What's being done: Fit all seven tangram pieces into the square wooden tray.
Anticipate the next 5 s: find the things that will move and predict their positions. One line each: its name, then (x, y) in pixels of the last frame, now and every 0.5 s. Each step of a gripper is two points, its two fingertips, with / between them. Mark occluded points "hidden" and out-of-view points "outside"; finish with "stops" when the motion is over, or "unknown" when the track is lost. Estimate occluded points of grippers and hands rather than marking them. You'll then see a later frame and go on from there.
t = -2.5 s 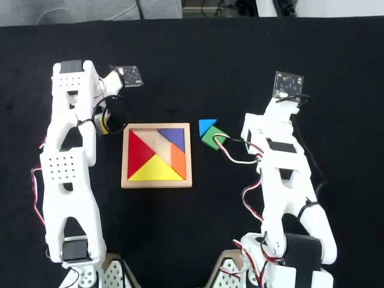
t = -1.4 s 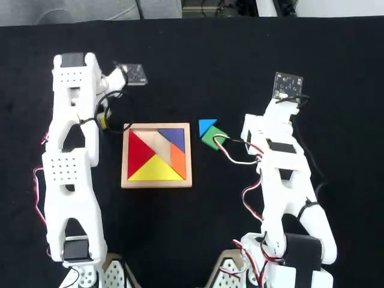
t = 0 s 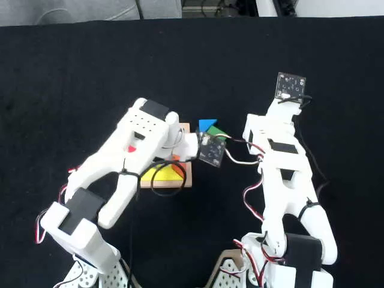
left gripper: (158, 152)/(158, 165) (157, 151)/(156, 167) (148, 149)/(153, 160) (143, 153)/(153, 159) (149, 162)/(160, 165) (155, 159)/(164, 160) (158, 153)/(167, 155) (163, 155)/(172, 158) (166, 162)/(175, 165) (161, 162)/(170, 165) (157, 156)/(166, 159)

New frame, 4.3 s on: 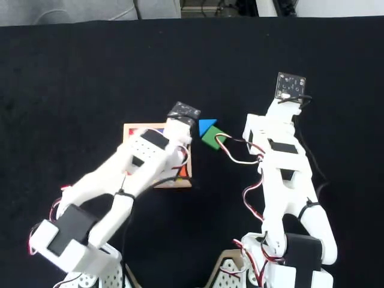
left gripper: (164, 164)/(173, 167) (156, 159)/(165, 162) (159, 152)/(168, 155) (146, 139)/(155, 141) (152, 144)/(161, 146) (157, 148)/(166, 150) (158, 151)/(167, 153) (125, 145)/(134, 145) (97, 146)/(106, 144) (81, 148)/(90, 145) (81, 149)/(90, 146)
right gripper: (267, 137)/(276, 139) (267, 137)/(276, 139) (267, 137)/(276, 139) (267, 137)/(276, 139) (267, 137)/(276, 139) (267, 137)/(276, 139) (267, 137)/(276, 139) (266, 137)/(276, 138) (243, 131)/(255, 128) (221, 131)/(236, 123) (211, 142)/(227, 127)

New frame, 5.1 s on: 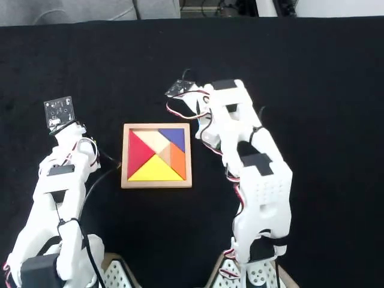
green square: hidden hidden (215, 137) (215, 136) (197, 136) (167, 136) (157, 139) stops
right gripper: (209, 144)/(225, 128) (208, 145)/(224, 129) (208, 143)/(223, 130) (208, 142)/(223, 130) (190, 141)/(204, 129) (160, 141)/(174, 129) (151, 144)/(165, 132) (149, 147)/(164, 135) (158, 127)/(170, 118) (150, 136)/(160, 128) (150, 137)/(159, 130)

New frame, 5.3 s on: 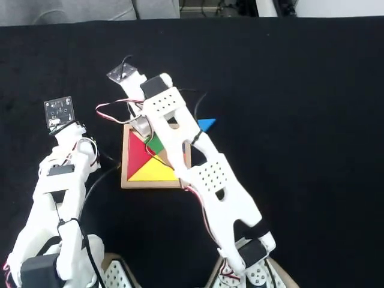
small blue triangle: (205, 125) hidden (205, 125) (205, 125) (205, 125) (205, 125) (203, 126) (200, 127) (198, 127) (197, 127) (195, 126)
right gripper: (150, 138)/(159, 130) (179, 113)/(188, 108) (197, 112)/(210, 109) (200, 119)/(216, 117) (200, 121)/(218, 120) (198, 121)/(215, 120) (196, 122)/(212, 120) (197, 122)/(211, 121) (192, 125)/(206, 123) (191, 127)/(203, 124) (189, 126)/(200, 122)

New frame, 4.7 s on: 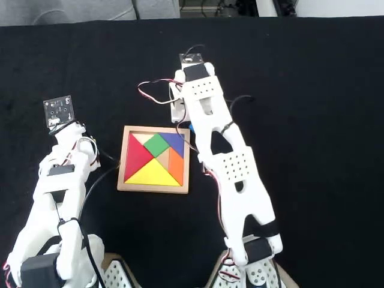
small blue triangle: (197, 127) (194, 125) (191, 122) (188, 119) hidden hidden hidden hidden hidden (143, 136) (144, 136)
left gripper: (81, 149)/(89, 146) (81, 149)/(89, 146) (81, 149)/(89, 146) (81, 149)/(89, 146) (64, 151)/(72, 147) (62, 152)/(70, 147) (62, 152)/(70, 147) (62, 152)/(70, 147) (69, 152)/(76, 148) (80, 152)/(88, 150) (94, 154)/(103, 154)
right gripper: (191, 127)/(202, 124) (188, 124)/(199, 121) (185, 122)/(196, 117) (182, 119)/(193, 114) (146, 140)/(151, 130) (143, 142)/(146, 131) (144, 142)/(146, 131) (144, 143)/(146, 130) (157, 136)/(162, 125) (178, 126)/(187, 117) (201, 129)/(212, 122)

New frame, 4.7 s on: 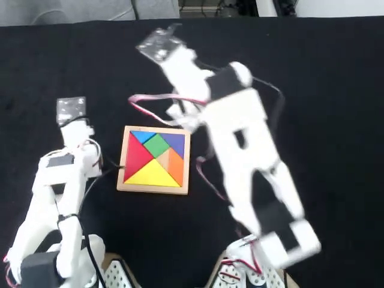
small tan triangle: (164, 159) (168, 157) (173, 156) stops
square wooden tray: (154, 160) (159, 159) (163, 158) stops
left gripper: (84, 152)/(92, 151) (101, 155)/(110, 155) (118, 158)/(127, 159) (55, 111)/(65, 109) (17, 144)/(29, 142) (28, 197)/(41, 196) (48, 190)/(59, 190) (67, 169)/(77, 169) (84, 153)/(93, 154) (87, 168)/(96, 169) (82, 182)/(91, 183)
right gripper: (186, 122)/(197, 114) (211, 135)/(222, 128) (236, 147)/(248, 142) (261, 127)/(273, 124) (281, 164)/(289, 162) (281, 194)/(288, 192) (269, 176)/(276, 175) (254, 148)/(261, 147) (241, 127)/(247, 126) (239, 152)/(245, 150) (245, 182)/(253, 179)

